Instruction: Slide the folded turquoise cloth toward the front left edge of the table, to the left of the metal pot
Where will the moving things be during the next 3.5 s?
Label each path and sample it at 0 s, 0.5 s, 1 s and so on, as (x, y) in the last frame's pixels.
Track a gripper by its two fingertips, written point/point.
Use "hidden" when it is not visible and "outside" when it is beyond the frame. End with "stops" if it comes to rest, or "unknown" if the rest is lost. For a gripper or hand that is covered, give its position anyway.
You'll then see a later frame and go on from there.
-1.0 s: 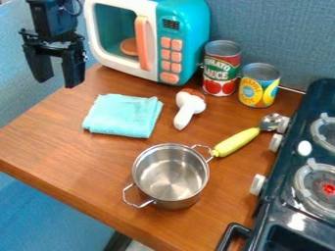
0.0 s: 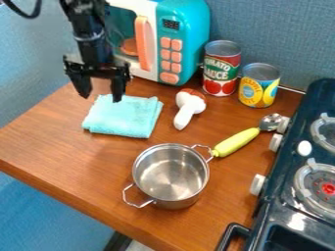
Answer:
folded turquoise cloth: (124, 116) (124, 116) (124, 116) (111, 124) (95, 140) (88, 145) (81, 150) (75, 154)
black robot gripper: (86, 97)/(117, 101) (95, 100)/(126, 103) (99, 115)/(128, 120) (86, 122)/(117, 129) (74, 123)/(105, 134) (78, 104)/(108, 115) (82, 86)/(111, 96) (85, 71)/(114, 80)

